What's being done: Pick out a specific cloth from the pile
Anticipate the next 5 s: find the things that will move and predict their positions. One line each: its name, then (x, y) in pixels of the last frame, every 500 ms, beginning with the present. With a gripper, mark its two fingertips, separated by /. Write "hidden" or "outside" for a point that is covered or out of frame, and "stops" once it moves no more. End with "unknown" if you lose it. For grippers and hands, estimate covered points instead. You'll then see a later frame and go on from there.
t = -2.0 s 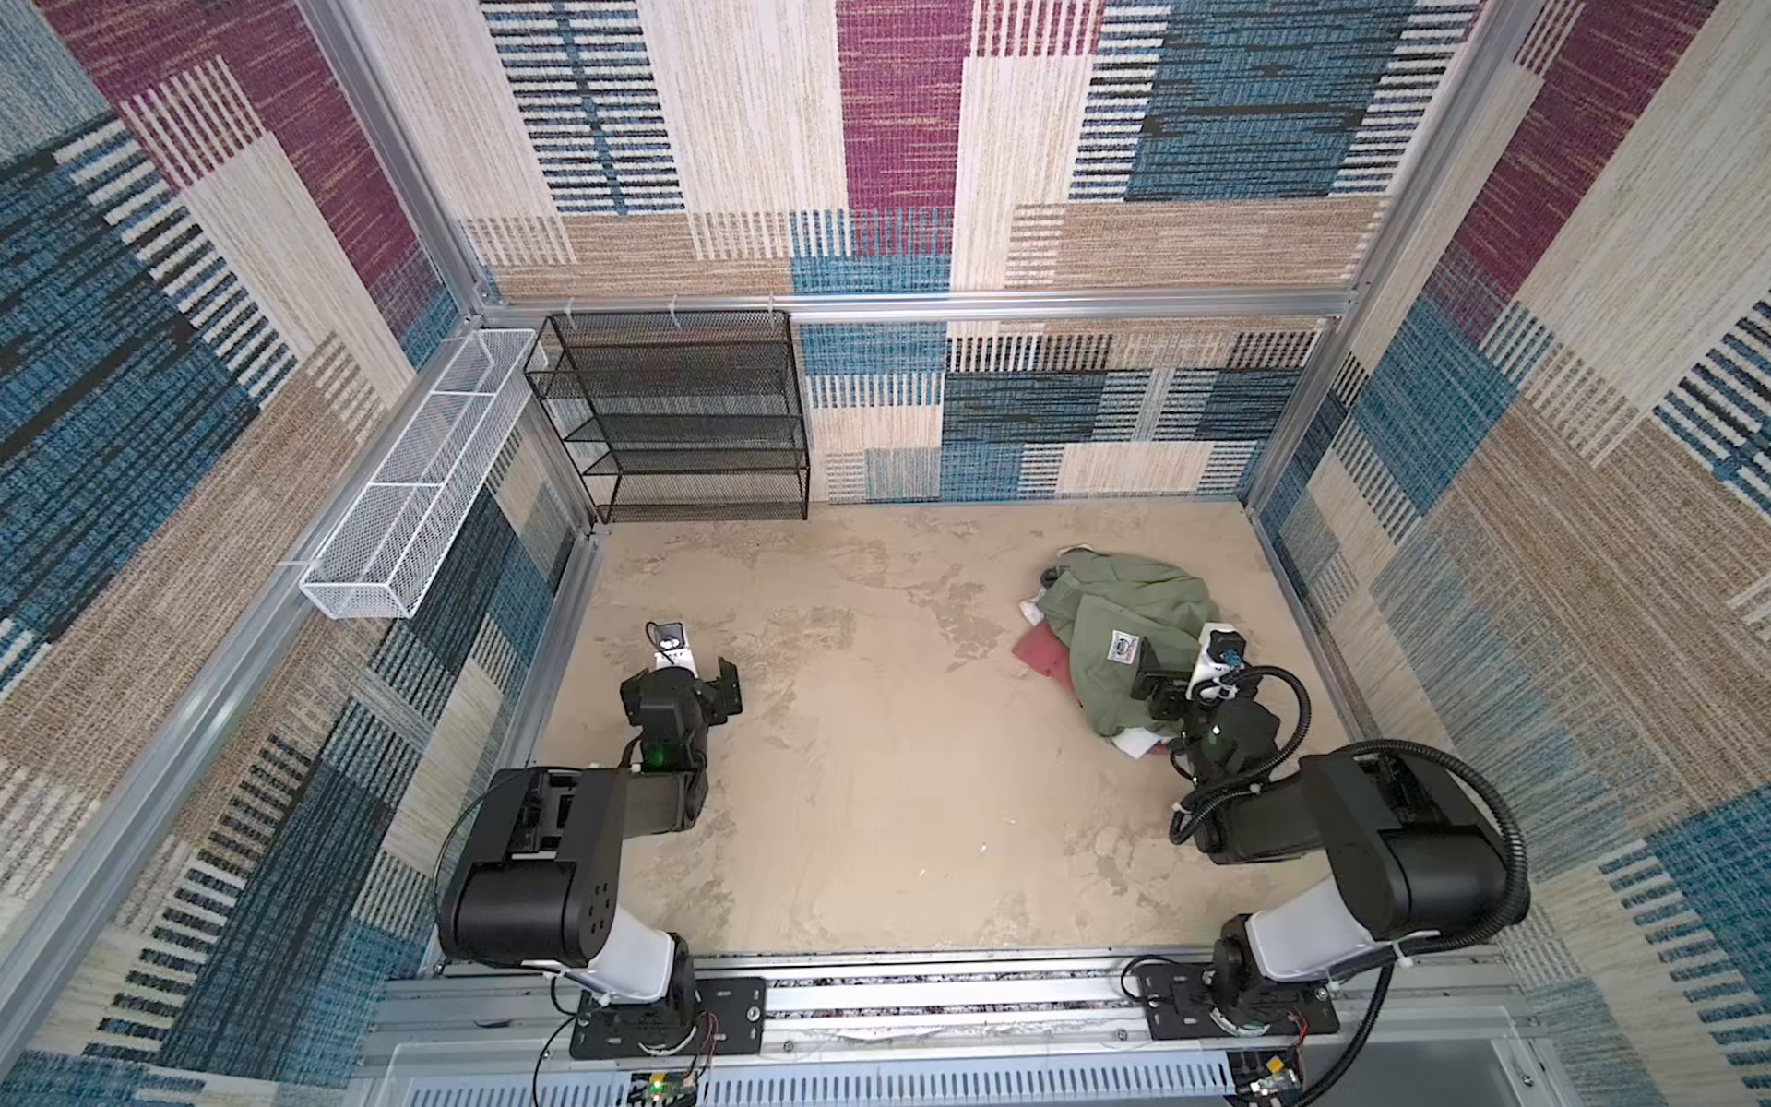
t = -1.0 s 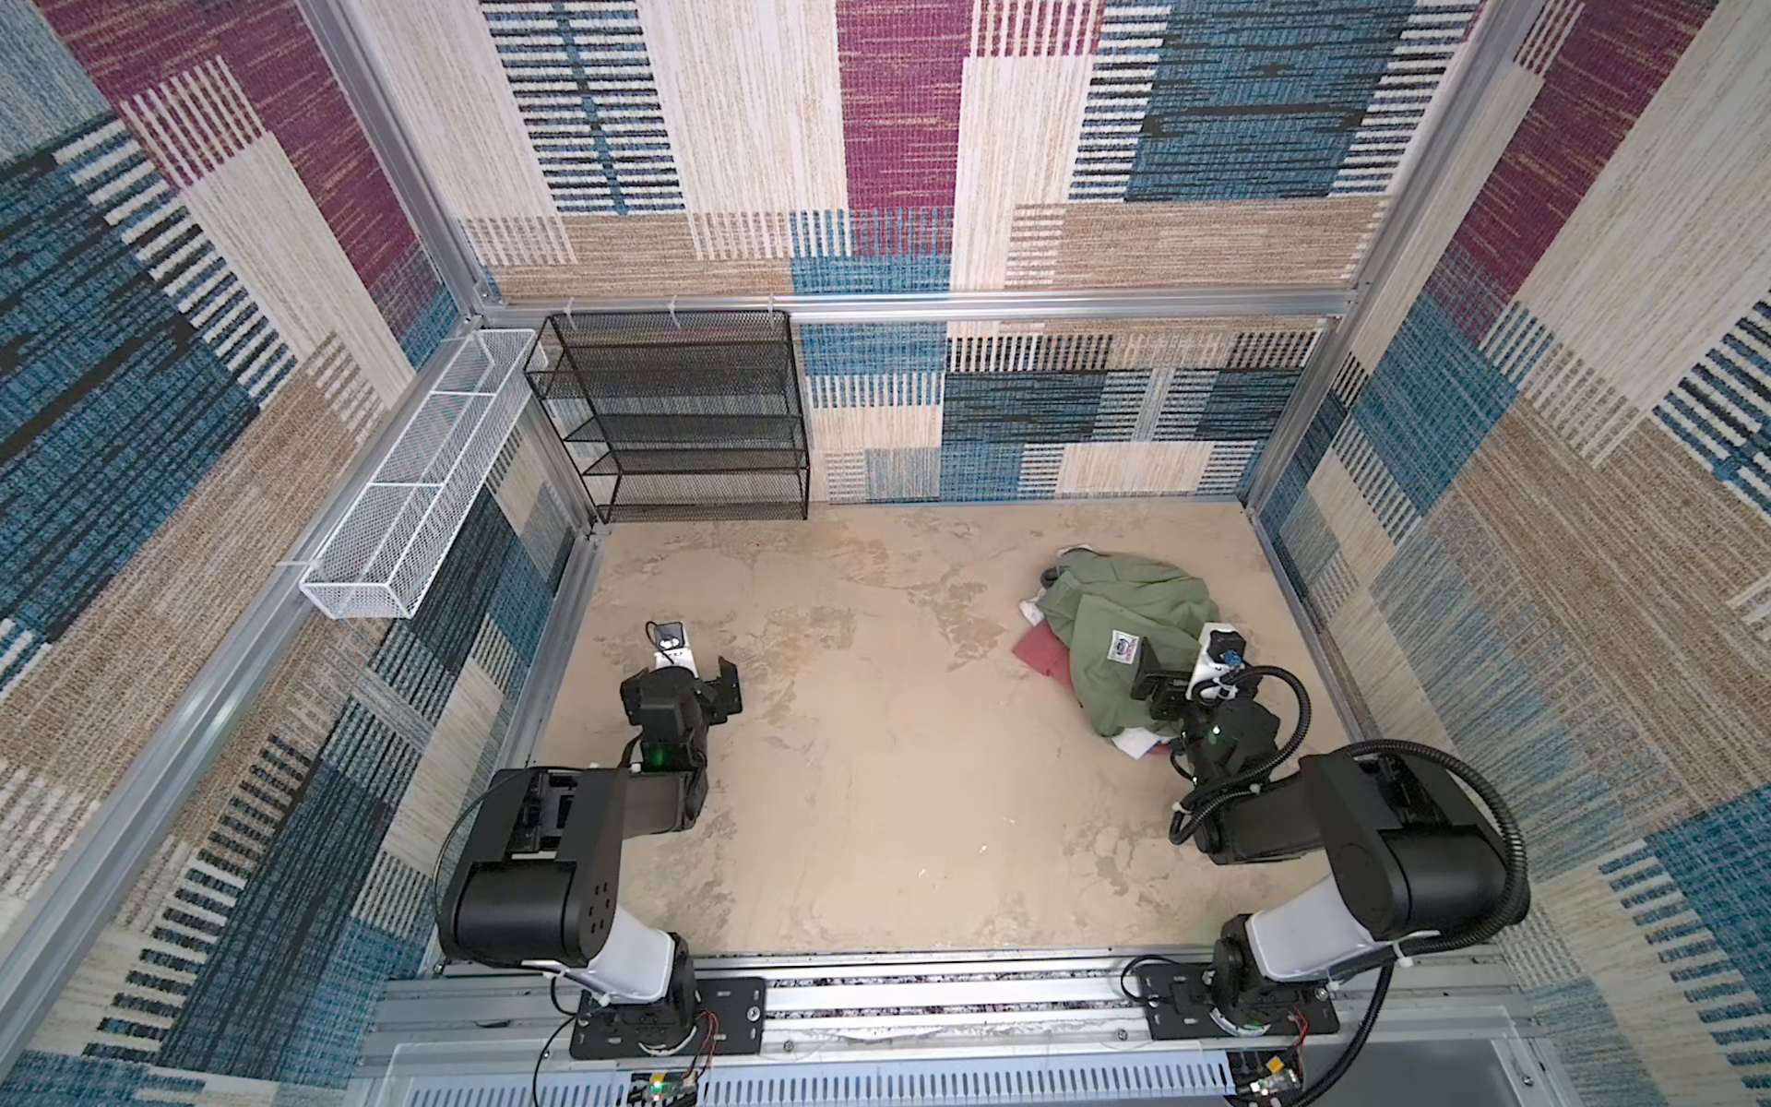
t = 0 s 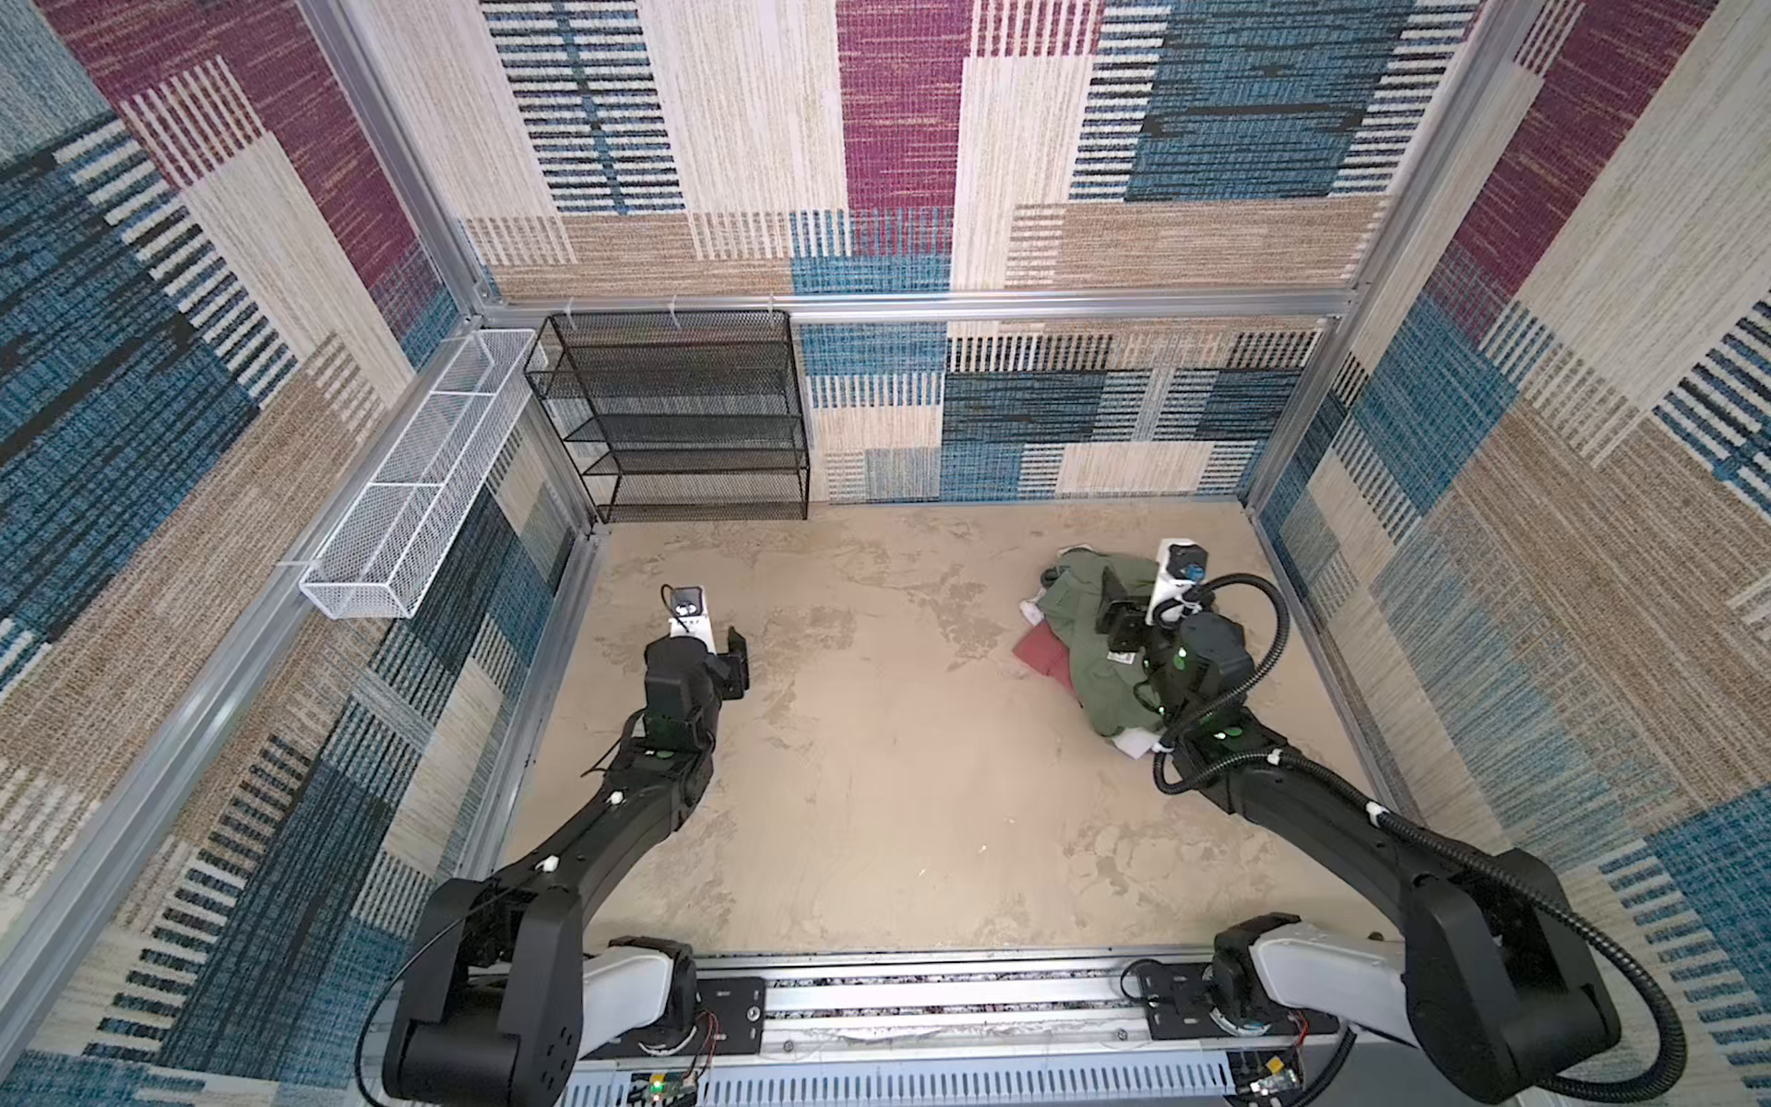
red cloth with dark trim: (1074, 664) (1074, 664) hidden (1074, 664) (1083, 667) (1091, 660) (1080, 632) (1075, 606) (980, 559) (814, 553) (809, 648)
olive green cloth: (1132, 634) (1137, 634) (1137, 634) (1137, 634) (1141, 635) (1157, 648) (1182, 665) (1207, 667) (1207, 664) hidden (1207, 661)
white cloth: (1110, 686) (1110, 686) (1110, 686) (1110, 686) (1108, 681) (1104, 659) (1121, 644) (1155, 651) (1138, 637) stops
left gripper: (686, 631)/(733, 628) (703, 637)/(753, 637) (709, 648)/(758, 649) (712, 652)/(759, 655) (714, 656)/(761, 659) (713, 654)/(760, 656) (709, 649)/(757, 651) (703, 641)/(754, 641) (685, 616)/(740, 611) (700, 637)/(744, 628) (714, 653)/(751, 647)
right gripper: (1107, 570)/(1148, 576) (1015, 642)/(1054, 637) (999, 655)/(1032, 647) (1003, 644)/(1026, 638) (1020, 619)/(1033, 613) (1065, 568)/(1075, 562) (1103, 513)/(1112, 507) (1110, 442)/(1118, 436) (944, 349)/(952, 341) (802, 385)/(808, 376) (772, 560)/(778, 552)

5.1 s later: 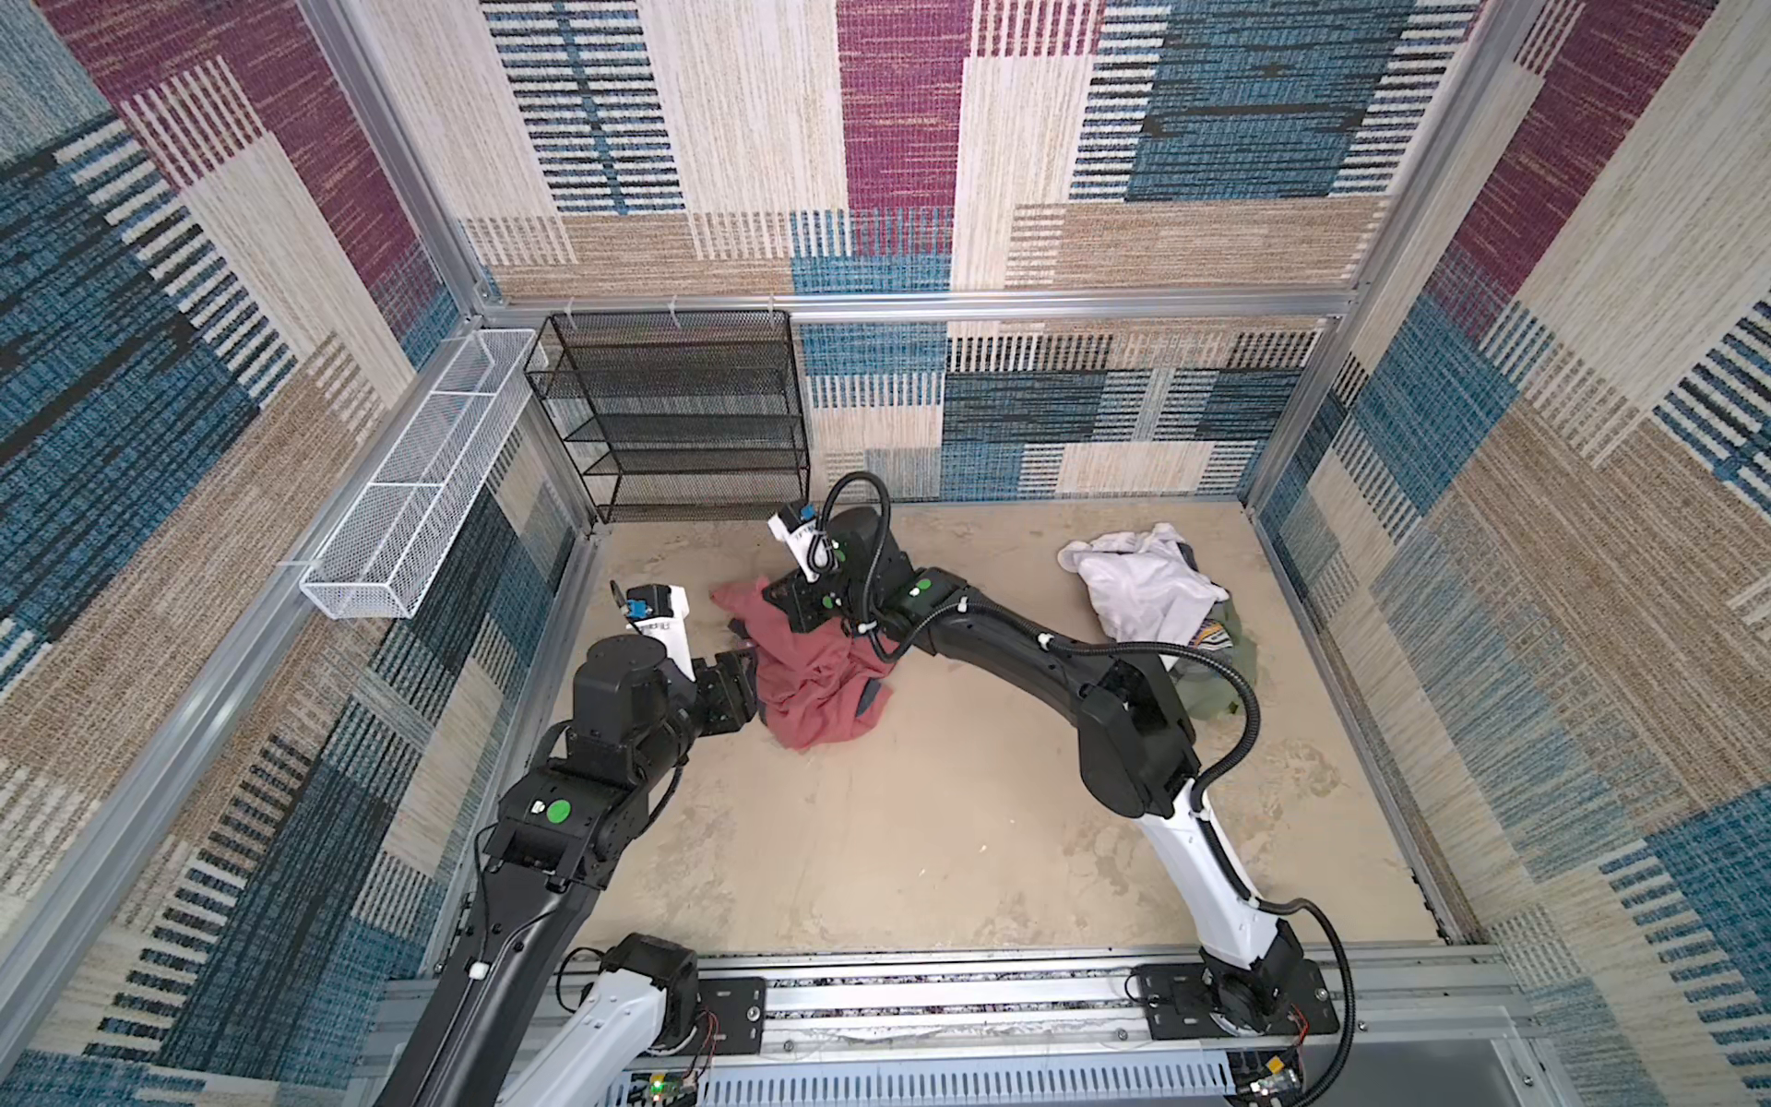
red cloth with dark trim: (808, 667) (802, 663) (804, 661) (808, 661) (808, 661) (806, 659) (803, 654) (800, 654) (795, 656) (776, 648) (759, 645)
left gripper: (717, 656)/(753, 650) (729, 659)/(765, 653) (738, 656)/(774, 651) (756, 653)/(791, 651) (791, 675)/(824, 674) (822, 697)/(853, 694) (840, 702)/(869, 697) (846, 689)/(865, 685) (838, 659)/(849, 659) (779, 616)/(790, 616) (729, 582)/(740, 581)
right gripper: (766, 595)/(772, 587) (814, 633)/(837, 618) (904, 627)/(937, 619) (1016, 648)/(1054, 645) (1035, 648)/(1071, 645) (1035, 648)/(1071, 645) (1035, 648)/(1071, 645) (1034, 643)/(1071, 642) (1032, 637)/(1071, 637) (1028, 631)/(1068, 631) (1024, 624)/(1065, 624)

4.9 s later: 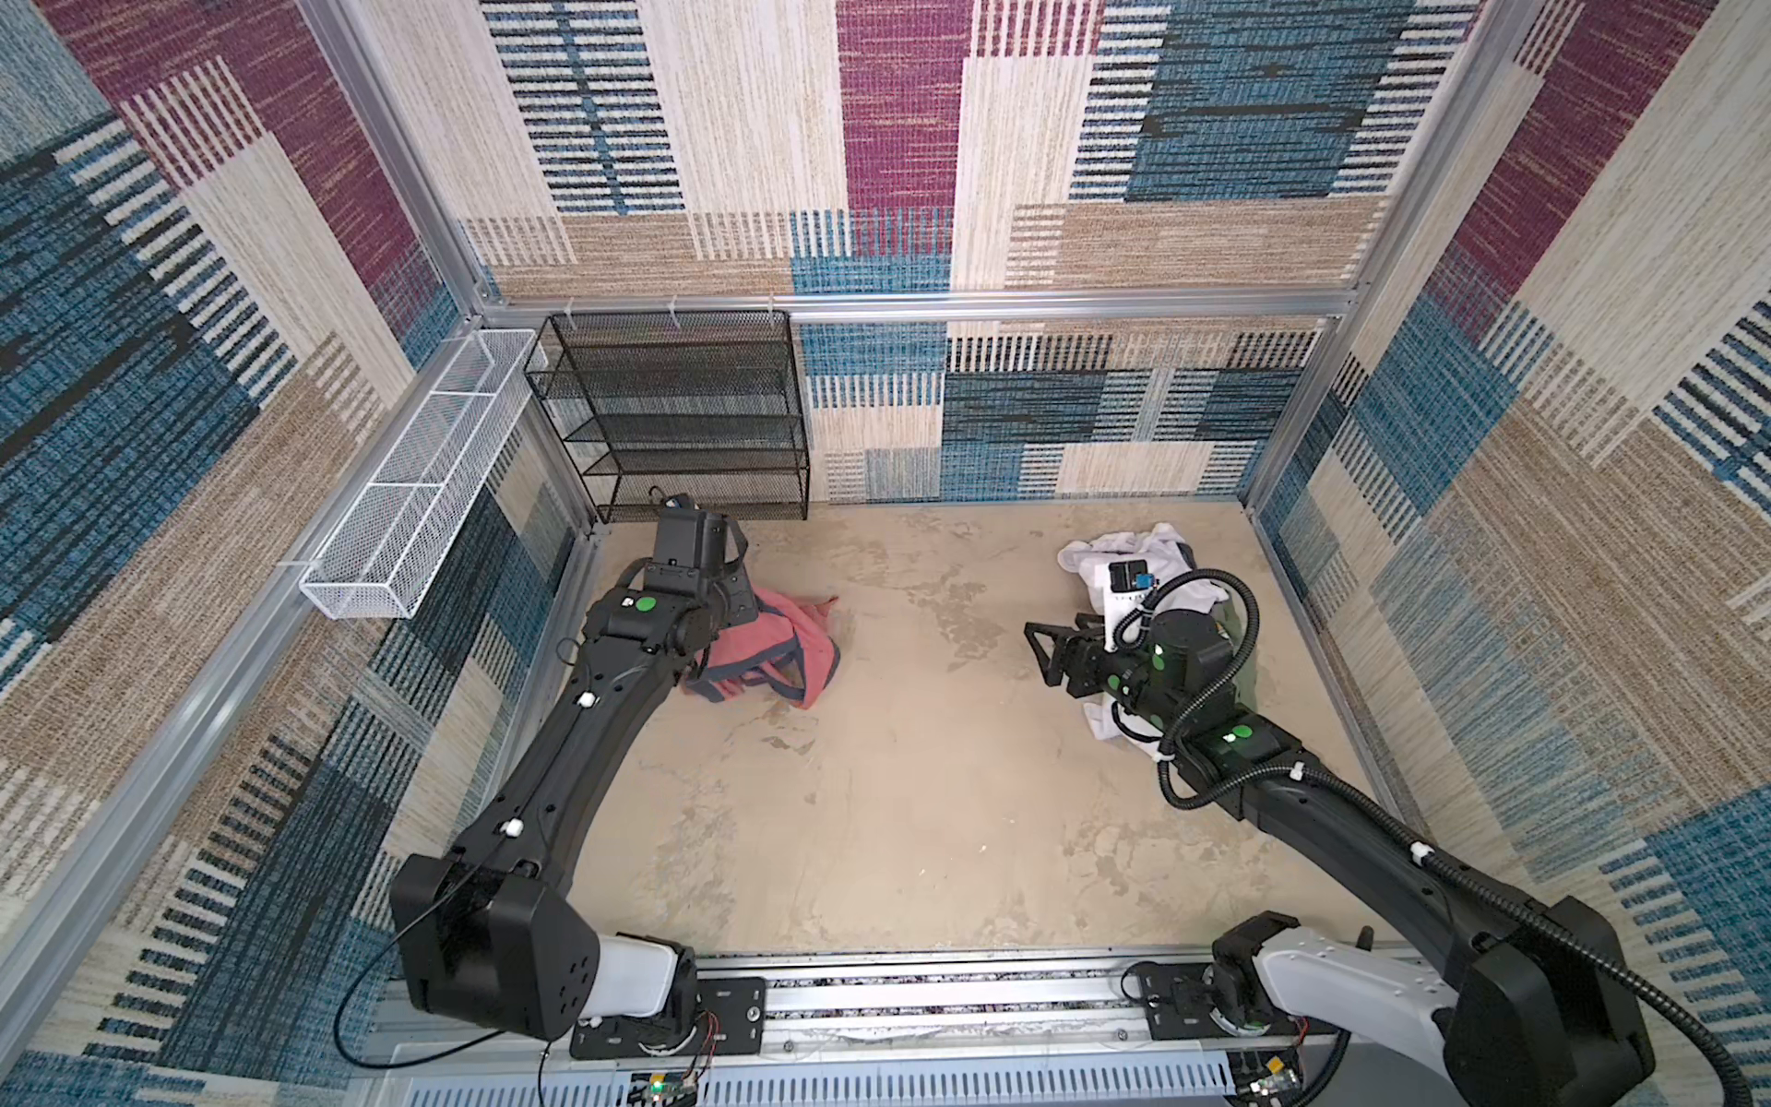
red cloth with dark trim: (761, 642) (753, 656) (756, 659) (760, 663) (761, 664) (761, 664) (762, 665) (766, 667) (782, 677) (786, 686) (788, 692)
left gripper: (731, 581)/(742, 581) (722, 584)/(733, 581) (725, 606)/(756, 598) (783, 611)/(815, 607) (825, 621)/(861, 621) (830, 625)/(866, 625) (836, 630)/(852, 627) (836, 623)/(850, 623) (831, 597)/(842, 597) (809, 598)/(821, 598) (789, 644)/(800, 644)

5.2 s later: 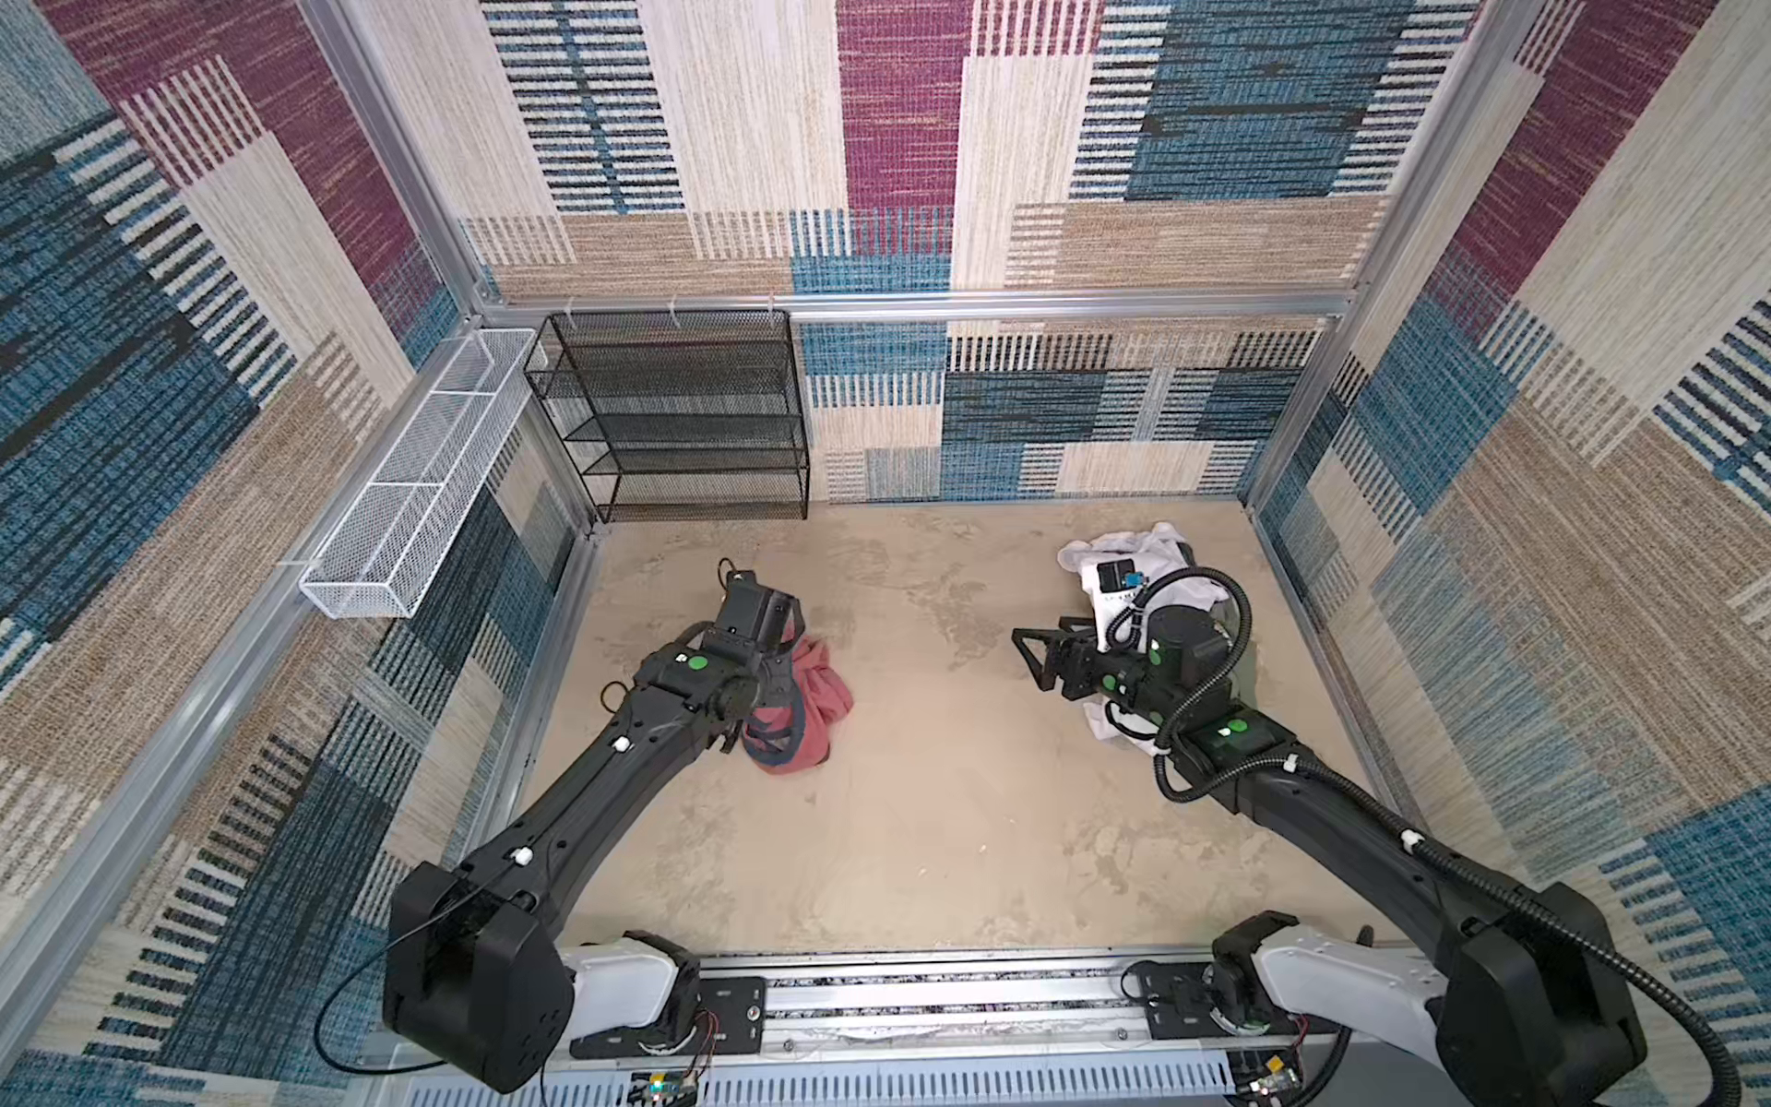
red cloth with dark trim: (789, 695) (786, 695) (787, 692) (788, 685) (782, 678) stops
left gripper: (780, 664)/(791, 664) (757, 704)/(783, 704) (755, 707)/(783, 704) (762, 698)/(786, 695) (777, 728)/(807, 726) (801, 746)/(826, 744) (810, 714)/(825, 709) (780, 657)/(794, 655) (753, 635)/(773, 631) (740, 653)/(775, 648) (706, 673)/(747, 667)
right gripper: (1010, 634)/(1054, 628) (1012, 634)/(1054, 629) (1011, 640)/(1054, 634) (1013, 648)/(1054, 642) (1014, 651)/(1055, 645) (1016, 655)/(1058, 649) (1017, 653)/(1059, 648) (1014, 648)/(1057, 642) (1016, 640)/(1059, 636) (1053, 631)/(1093, 631) (1135, 625)/(1173, 631)

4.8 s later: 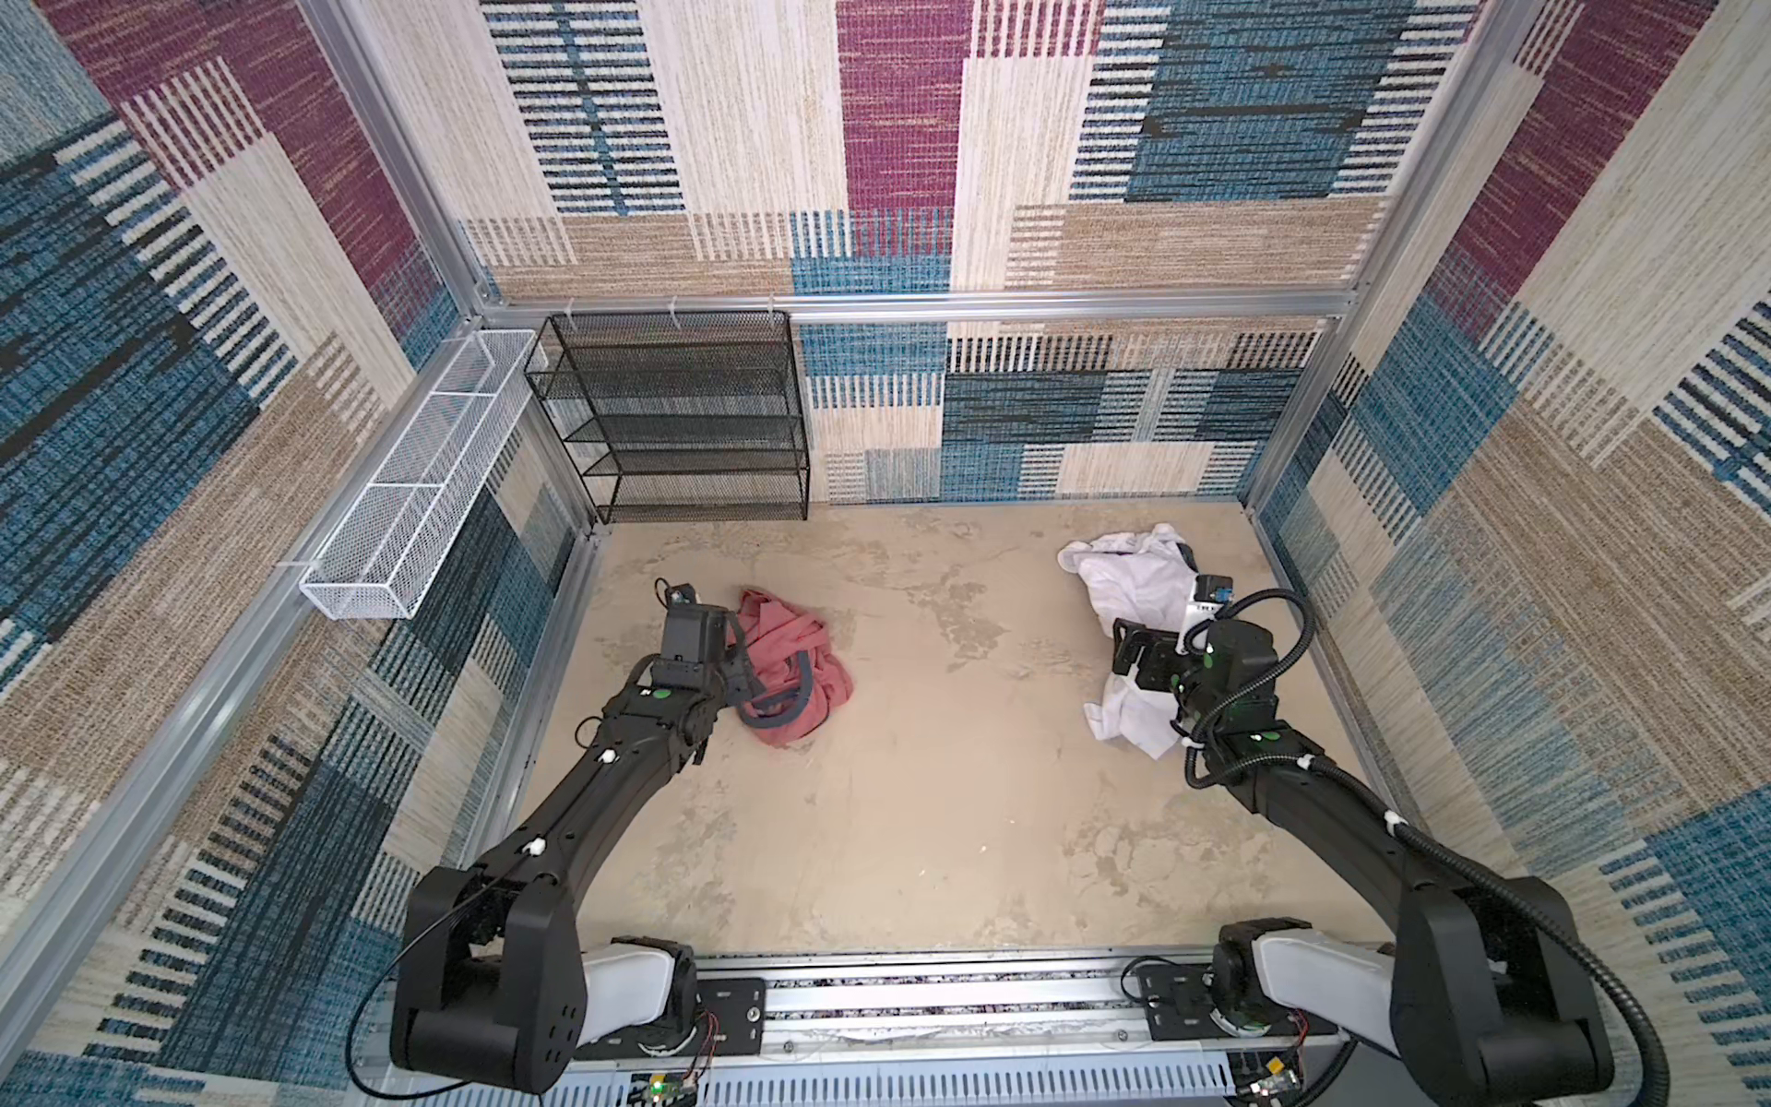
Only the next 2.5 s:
right gripper: (1115, 620)/(1154, 625) (1142, 632)/(1181, 638) stops

